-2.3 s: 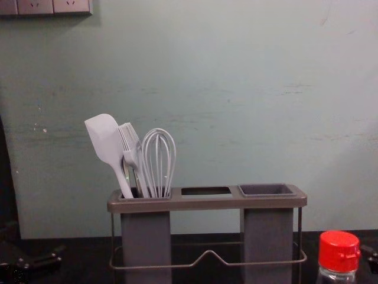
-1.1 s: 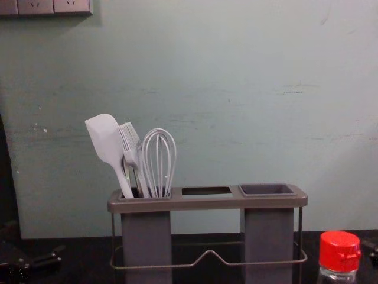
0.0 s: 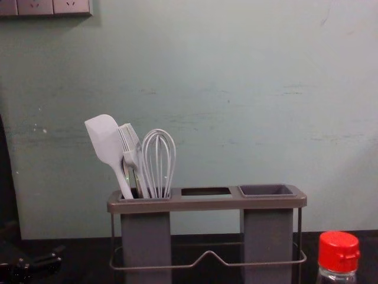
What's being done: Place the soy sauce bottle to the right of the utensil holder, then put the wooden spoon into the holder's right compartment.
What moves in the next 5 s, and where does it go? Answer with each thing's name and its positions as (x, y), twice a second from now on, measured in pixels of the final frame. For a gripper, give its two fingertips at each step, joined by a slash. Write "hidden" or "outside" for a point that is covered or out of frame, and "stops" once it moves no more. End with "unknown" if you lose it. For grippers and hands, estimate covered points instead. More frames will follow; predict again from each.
soy sauce bottle with red cap: (338, 259) (338, 259) (338, 259) (338, 259) (338, 259) (339, 258) (344, 256) (366, 250) hidden hidden (364, 244)
robot's right gripper: outside outside (322, 271)/(343, 233) (306, 272)/(328, 236) (307, 270)/(329, 235) (313, 260)/(324, 241) (316, 255)/(324, 242) (359, 239)/(368, 226) outside outside (357, 193)/(369, 187)

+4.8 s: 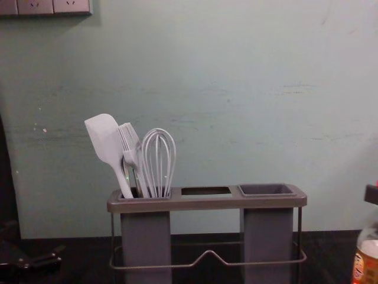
soy sauce bottle with red cap: (370, 246) (356, 241) (344, 238) (342, 238) (340, 238) stops
robot's right gripper: (372, 194)/outside (343, 191)/(356, 185) (330, 195)/(342, 189) (327, 198)/(339, 192) (323, 202)/(342, 193) (318, 204)/(349, 189) (327, 195)/(359, 179) (363, 190)/outside outside/(374, 260) outside outside

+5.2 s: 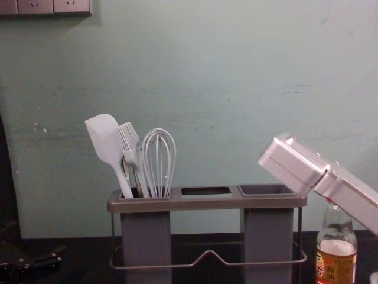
robot's right gripper: outside outside outside outside outside outside outside outside outside outside (185, 282)/(217, 247)

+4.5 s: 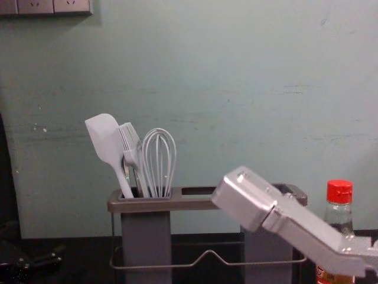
wooden spoon: hidden (205, 257) (254, 157) (269, 96) (258, 89) (252, 99) (249, 106) (249, 114) (249, 123) (248, 133) (248, 142)
robot's right gripper: outside (185, 282)/(217, 247) (209, 128)/(245, 109) (236, 53)/(273, 43) (225, 59)/(260, 49) (220, 68)/(254, 58) (220, 77)/(254, 67) (219, 82)/(252, 71) (220, 93)/(253, 82) (220, 103)/(253, 92) (222, 113)/(255, 102)

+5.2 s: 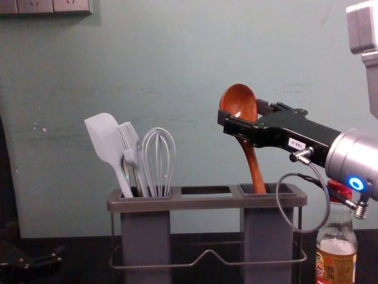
wooden spoon: (247, 146) (249, 149) (251, 155) (251, 166) (248, 185) stops
robot's right gripper: (222, 117)/(255, 106) (224, 120)/(258, 109) (229, 127)/(264, 115) (230, 132)/(265, 121) (228, 134)/(269, 120) (230, 123)/(273, 109) (261, 97)/(311, 82) (335, 130)/outside (369, 207)/outside (364, 229)/outside (364, 228)/outside

